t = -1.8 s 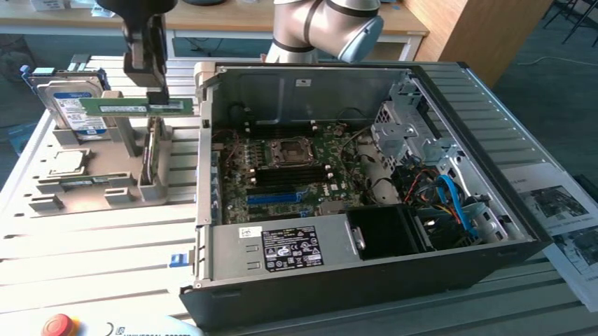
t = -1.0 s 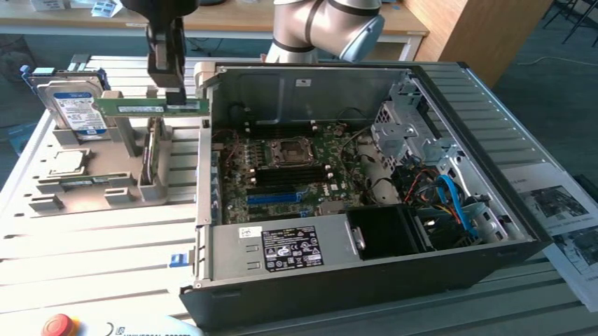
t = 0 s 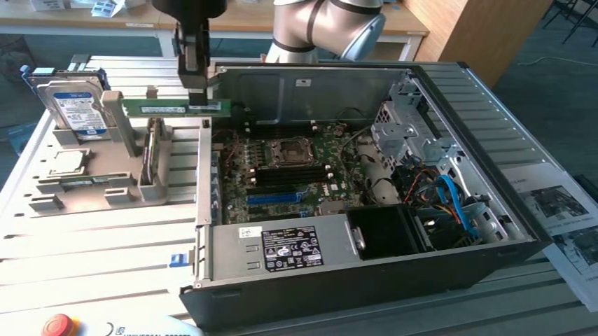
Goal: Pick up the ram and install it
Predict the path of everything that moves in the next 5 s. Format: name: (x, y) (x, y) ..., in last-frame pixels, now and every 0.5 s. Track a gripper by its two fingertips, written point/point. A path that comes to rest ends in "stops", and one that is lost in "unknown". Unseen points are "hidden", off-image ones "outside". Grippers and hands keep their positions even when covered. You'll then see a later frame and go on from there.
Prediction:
green RAM stick: (178, 108) (189, 108) (200, 108) (212, 109) (225, 109) (237, 110) (250, 110) (261, 110) (272, 111) (283, 111) (291, 111)
gripper: (197, 105)/(197, 106) (208, 105)/(208, 106) (219, 105)/(219, 106) (231, 106)/(231, 106) (244, 106)/(244, 107) (257, 106)/(257, 107) (269, 107)/(269, 108) (281, 107)/(282, 108) (293, 107)/(293, 108) (304, 108)/(304, 109) (313, 108)/(313, 109)

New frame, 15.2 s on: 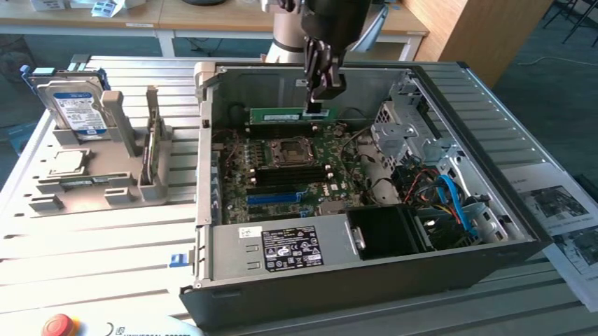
green RAM stick: (293, 116) (293, 120) (292, 125) (292, 129) (292, 133) (292, 137) (291, 141) (291, 145) stops
gripper: (310, 112)/(310, 113) (309, 117)/(309, 118) (309, 121)/(309, 122) (308, 126)/(308, 126) (307, 130)/(307, 130) (307, 134)/(307, 135) (306, 138)/(306, 139) (305, 141)/(306, 142) stops

